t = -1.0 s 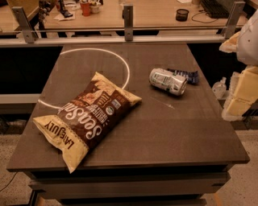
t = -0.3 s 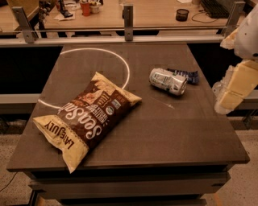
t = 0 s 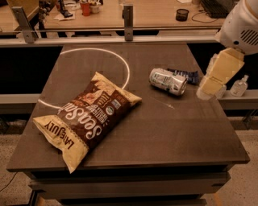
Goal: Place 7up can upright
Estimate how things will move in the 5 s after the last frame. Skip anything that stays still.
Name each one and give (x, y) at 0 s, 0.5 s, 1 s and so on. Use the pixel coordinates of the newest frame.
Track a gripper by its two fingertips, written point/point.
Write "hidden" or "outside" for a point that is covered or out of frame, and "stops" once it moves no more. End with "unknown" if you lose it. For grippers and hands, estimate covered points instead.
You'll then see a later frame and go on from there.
silver 7up can: (168, 82) (168, 82) (168, 82) (168, 82) (168, 82) (168, 82) (168, 82) (168, 82) (168, 82) (169, 80) (172, 75)
robot gripper with yellow fingers: (203, 97)/(205, 81) (179, 83)/(184, 69) (165, 80)/(172, 67) (156, 83)/(165, 70) (150, 87)/(162, 72) (149, 89)/(163, 73) (150, 90)/(165, 74) (151, 93)/(167, 75) (154, 95)/(170, 76) (162, 89)/(170, 74) (165, 83)/(173, 69)

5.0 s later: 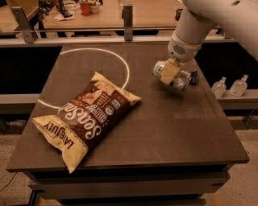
silver 7up can: (172, 75) (173, 70) (174, 67) (190, 71) (192, 75) (187, 80) (182, 85) (186, 91) (190, 97) (188, 102) (187, 106)
robot gripper with yellow fingers: (165, 83)/(173, 69) (166, 78)/(174, 63) (167, 74)/(174, 60) (184, 78)/(189, 64) (185, 83)/(192, 69) (180, 88)/(189, 75) (175, 94)/(186, 80) (178, 99)/(190, 86) (182, 104)/(194, 91) (181, 109)/(192, 97) (179, 113)/(191, 101)

